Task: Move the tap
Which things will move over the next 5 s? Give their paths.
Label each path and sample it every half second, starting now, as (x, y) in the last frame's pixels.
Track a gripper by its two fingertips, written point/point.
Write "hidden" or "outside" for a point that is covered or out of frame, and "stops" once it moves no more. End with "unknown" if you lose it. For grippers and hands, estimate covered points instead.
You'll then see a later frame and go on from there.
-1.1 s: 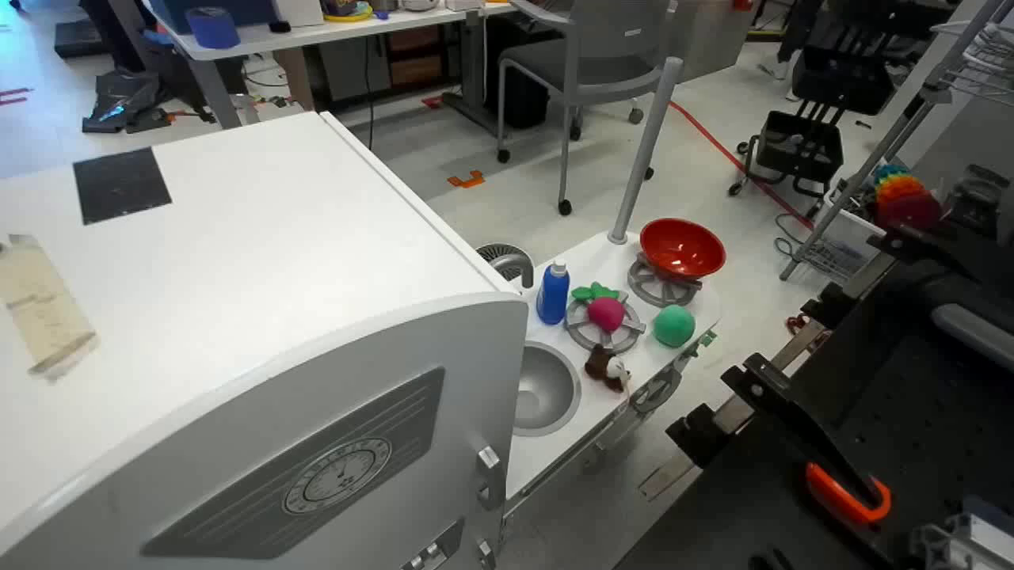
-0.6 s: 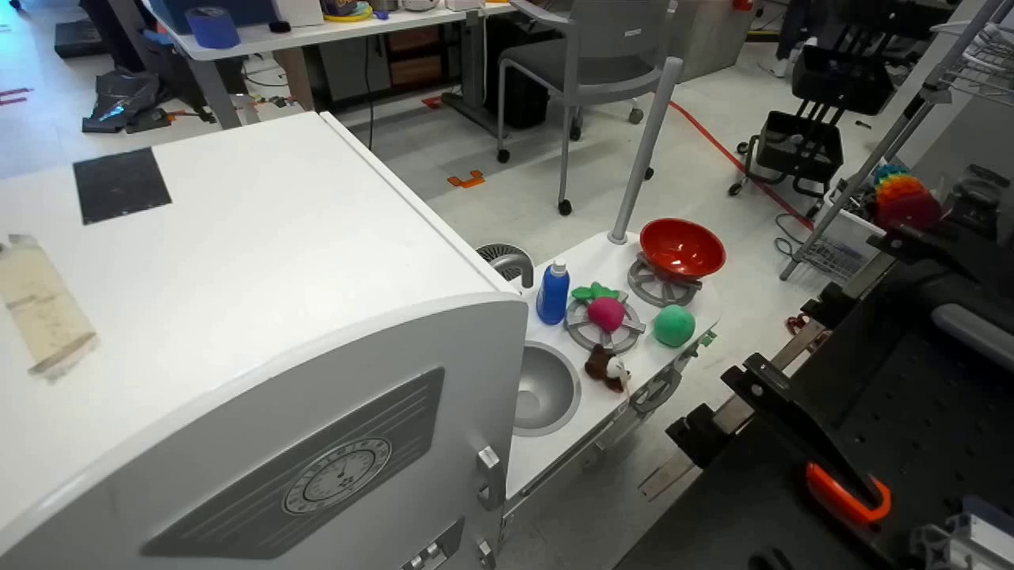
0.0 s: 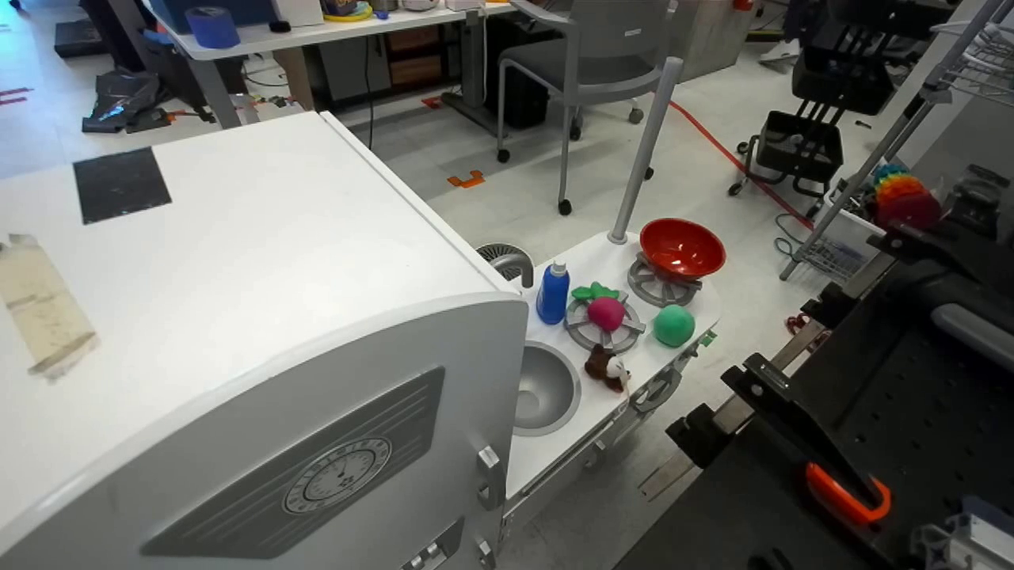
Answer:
gripper: outside (894, 17)/(797, 72) (755, 138)/(686, 178) (637, 209)/(589, 237) (584, 236)/(548, 272) (587, 261)/(567, 306) (564, 265)/(552, 313) (539, 251)/(530, 300) (519, 242)/(510, 290) (513, 257)/(505, 303) (522, 277)/(518, 324)

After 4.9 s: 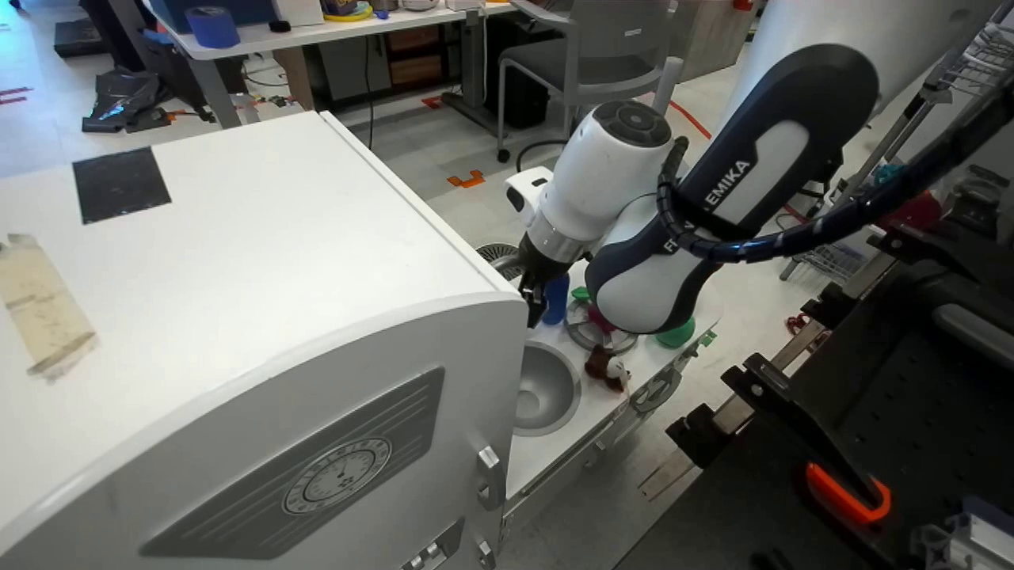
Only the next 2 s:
gripper: (519, 273)/(514, 320) (529, 297)/(528, 346) (539, 329)/(541, 381) (562, 322)/(562, 374) (576, 230)/(548, 270)

